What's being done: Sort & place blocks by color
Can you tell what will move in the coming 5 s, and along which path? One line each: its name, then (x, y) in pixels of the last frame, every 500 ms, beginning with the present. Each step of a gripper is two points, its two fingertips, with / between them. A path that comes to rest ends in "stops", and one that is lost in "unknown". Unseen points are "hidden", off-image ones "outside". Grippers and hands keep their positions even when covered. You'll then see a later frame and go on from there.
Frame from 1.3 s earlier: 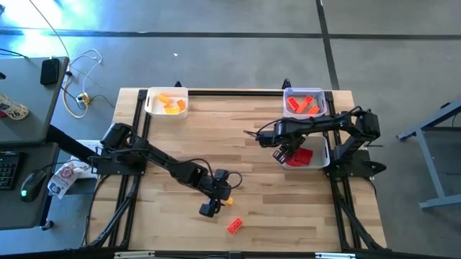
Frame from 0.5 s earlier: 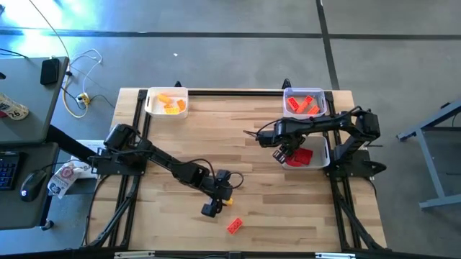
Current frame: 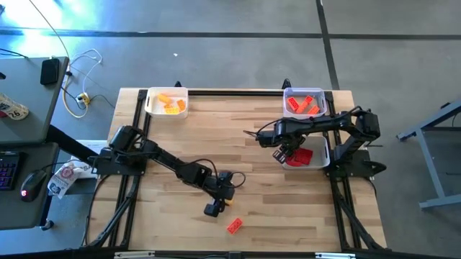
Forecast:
robot's left gripper: (231, 198)/(228, 206) (231, 192)/(230, 195) (221, 160)/(221, 164) (198, 123)/(199, 126) (182, 104)/(184, 106) (175, 99)/(178, 100) (172, 99)/(178, 102) (176, 104)/(182, 107) stops
robot's right gripper: (293, 149)/(298, 144) (297, 149)/(302, 144) (292, 150)/(297, 145) (268, 159)/(271, 153) (252, 175)/(252, 168) (244, 189)/(242, 181) (239, 200)/(236, 192) (238, 210)/(236, 203) (239, 223)/(234, 212) (240, 228)/(234, 218) (241, 231)/(234, 221)

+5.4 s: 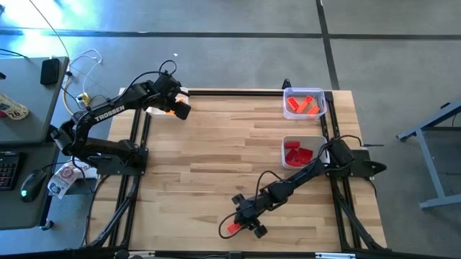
orange-red block: (235, 227) (241, 192) (247, 157) (253, 122) hidden hidden (292, 105) (290, 110) stops
robot's left gripper: (177, 105)/(183, 109) (177, 106)/(184, 109) (182, 111)/(188, 116) (189, 117)/(193, 123) (201, 125)/(205, 131) (203, 131)/(206, 138) (196, 132)/(198, 139) (190, 131)/(191, 138) (188, 134)/(189, 142) (186, 139)/(186, 146) (183, 142)/(181, 150)
robot's right gripper: (240, 229)/(236, 223) (234, 214)/(232, 209) (237, 168)/(237, 163) (255, 129)/(258, 124) (283, 106)/(287, 103) (294, 100)/(299, 98) (291, 102)/(297, 100) (290, 109)/(298, 104) (282, 111)/(289, 106) (278, 110)/(285, 102) (282, 128)/(287, 121)

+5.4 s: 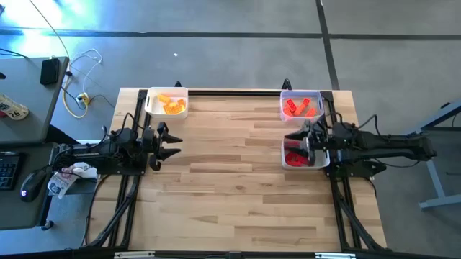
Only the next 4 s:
robot's right gripper: (284, 146)/(284, 136) (287, 159)/(285, 149) (285, 156)/(284, 146) (284, 149)/(286, 139) stops

